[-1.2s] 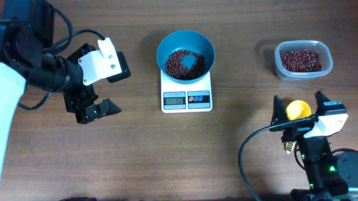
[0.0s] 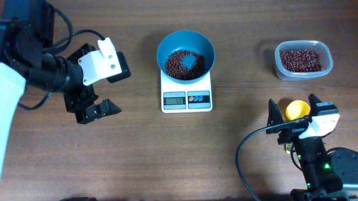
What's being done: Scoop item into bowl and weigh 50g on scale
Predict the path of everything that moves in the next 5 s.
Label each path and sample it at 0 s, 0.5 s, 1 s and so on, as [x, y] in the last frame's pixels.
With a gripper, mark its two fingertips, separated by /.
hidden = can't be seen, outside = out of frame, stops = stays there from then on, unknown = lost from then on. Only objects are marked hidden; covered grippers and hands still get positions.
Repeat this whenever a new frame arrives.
robot's left gripper: [109, 73]/[119, 111] [109, 92]/[118, 129] [91, 72]/[122, 107] [92, 66]/[129, 90] [78, 87]/[119, 107] [67, 96]/[111, 106] [68, 107]/[111, 116] [61, 118]/[105, 123] [34, 124]/[81, 118] [58, 112]/[99, 108] [63, 106]/[102, 104]

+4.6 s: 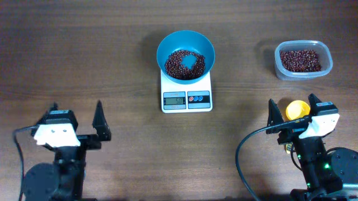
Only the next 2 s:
robot's left gripper: [56, 104]/[98, 102] [65, 106]/[104, 105] [68, 106]/[107, 105] stops

